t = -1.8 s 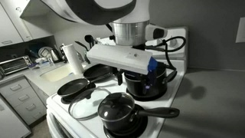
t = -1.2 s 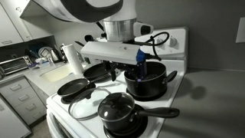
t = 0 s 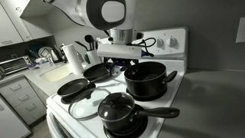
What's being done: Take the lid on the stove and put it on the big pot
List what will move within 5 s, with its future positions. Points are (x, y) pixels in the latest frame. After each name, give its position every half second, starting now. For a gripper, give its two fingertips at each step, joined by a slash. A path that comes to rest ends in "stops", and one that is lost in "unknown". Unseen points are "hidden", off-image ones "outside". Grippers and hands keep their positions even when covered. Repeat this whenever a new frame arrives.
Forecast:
gripper: (131, 78)/(113, 76) (119, 75)/(103, 73) (110, 73)/(96, 71) (104, 75)/(93, 73) (92, 77)/(84, 75) (87, 84)/(80, 81) (83, 95)/(77, 90) (84, 98)/(78, 93) (93, 91)/(84, 87) (93, 89)/(84, 85) (91, 91)/(82, 87)

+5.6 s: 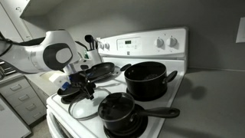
large glass lid with black knob: (90, 103) (90, 103) (90, 103) (90, 103) (91, 102) (91, 102) (91, 101) (93, 97) (92, 89) (96, 80) (106, 72)
gripper: (92, 98)/(83, 93) (92, 100)/(84, 94) (95, 99)/(85, 95) (95, 99)/(86, 94) (94, 96)/(88, 93) (93, 95)/(89, 93) (93, 95)/(89, 94) (95, 90)/(91, 89) (95, 82)/(91, 82) (97, 72)/(93, 72) (108, 65)/(103, 65)

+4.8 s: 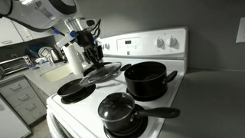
large glass lid with black knob: (101, 74) (113, 68) (123, 71) (133, 75) (140, 75) (146, 71) (146, 67) stops
gripper: (102, 67)/(98, 67) (116, 61)/(111, 62) (117, 61)/(113, 62) (130, 70)/(125, 69) (143, 69)/(137, 68) (148, 63)/(142, 63) (151, 61)/(144, 60) (143, 59)/(137, 59) (145, 61)/(140, 60) (148, 62)/(142, 61) (146, 63)/(141, 62)

